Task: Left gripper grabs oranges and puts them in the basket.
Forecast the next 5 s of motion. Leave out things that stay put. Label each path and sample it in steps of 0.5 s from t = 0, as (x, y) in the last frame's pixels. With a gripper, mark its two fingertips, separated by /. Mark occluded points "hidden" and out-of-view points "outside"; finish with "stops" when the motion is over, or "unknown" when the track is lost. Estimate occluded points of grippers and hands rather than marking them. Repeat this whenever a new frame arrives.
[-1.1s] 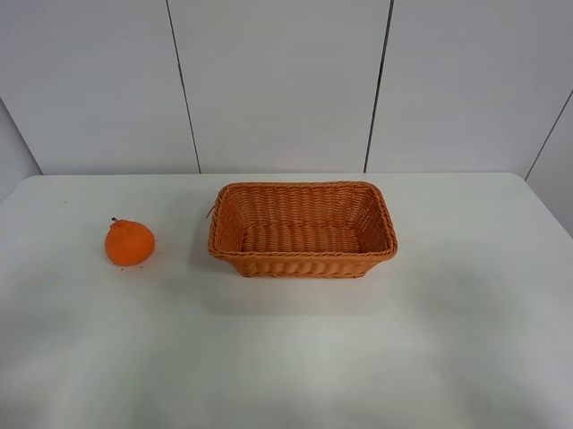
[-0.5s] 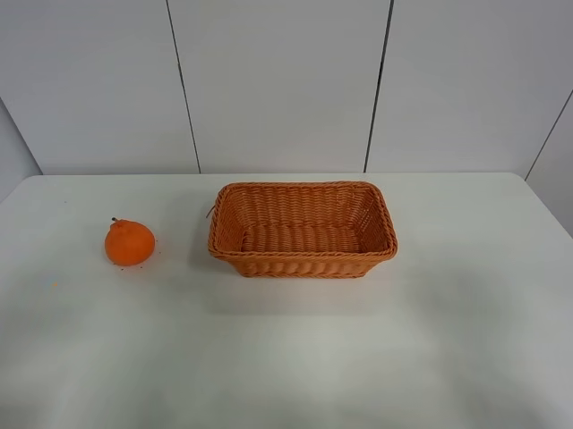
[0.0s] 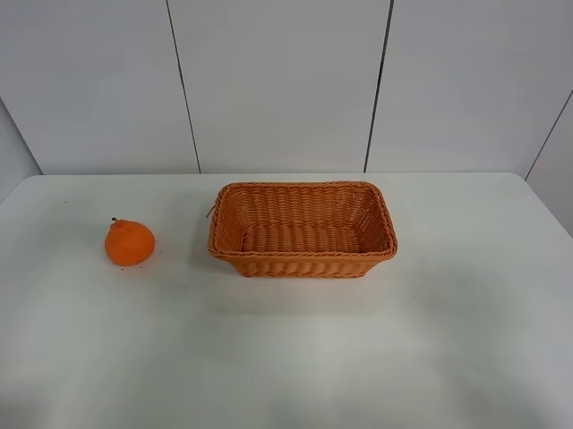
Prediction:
orange with small stem: (130, 243) (130, 243) (130, 243) (129, 244) (128, 245) (127, 246) (122, 234) (115, 191) (152, 157) (235, 174) (264, 200)
left black gripper: outside (23, 181)/(82, 179) (72, 203)/(120, 200) (88, 217)/(133, 215) (96, 230)/(140, 227) (104, 242)/(146, 239) (104, 223)/(130, 229) (96, 176)/(120, 185) (132, 143)/(156, 152) (218, 159)/(239, 171) (247, 186)/(267, 197)

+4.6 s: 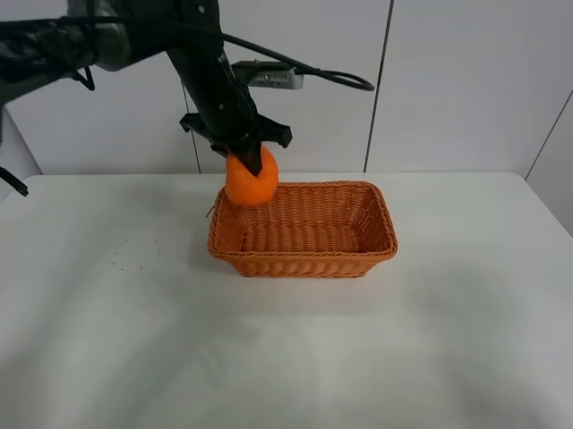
orange with small stem: (252, 177) (267, 206) (274, 220) (276, 223) (278, 226) stops
left black gripper: (235, 163)/(256, 175) (250, 191)/(270, 202) (234, 190)/(259, 200) (194, 166)/(227, 173) (154, 141)/(196, 147) (110, 132)/(158, 134) (62, 136)/(114, 135) outside outside outside outside

